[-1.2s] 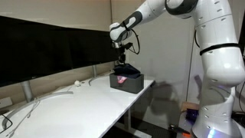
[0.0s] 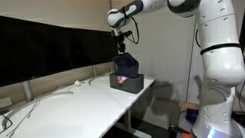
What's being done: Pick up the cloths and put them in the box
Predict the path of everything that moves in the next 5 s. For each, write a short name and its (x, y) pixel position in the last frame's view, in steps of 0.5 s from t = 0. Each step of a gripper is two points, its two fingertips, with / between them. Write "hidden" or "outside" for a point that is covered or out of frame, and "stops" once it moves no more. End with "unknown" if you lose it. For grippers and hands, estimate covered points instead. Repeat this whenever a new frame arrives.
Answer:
dark blue cloth: (127, 66) (134, 49) (137, 45) (135, 48) (130, 53) (124, 58) (119, 63) (122, 67) (125, 71) (127, 74) (127, 77)
gripper: (125, 56)/(124, 56) (130, 38)/(130, 38) (134, 35)/(133, 35) (131, 38)/(131, 38) (126, 46)/(126, 46) (120, 50)/(120, 50) (115, 52)/(115, 52) (118, 61)/(118, 61) (121, 66)/(121, 67) (123, 71)/(123, 71) (124, 74)/(124, 75)

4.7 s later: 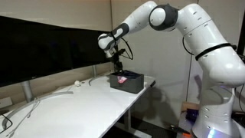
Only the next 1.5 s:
gripper: (124, 73)/(123, 73) (124, 74)/(123, 75) (125, 73)/(123, 76) (126, 63)/(123, 66)

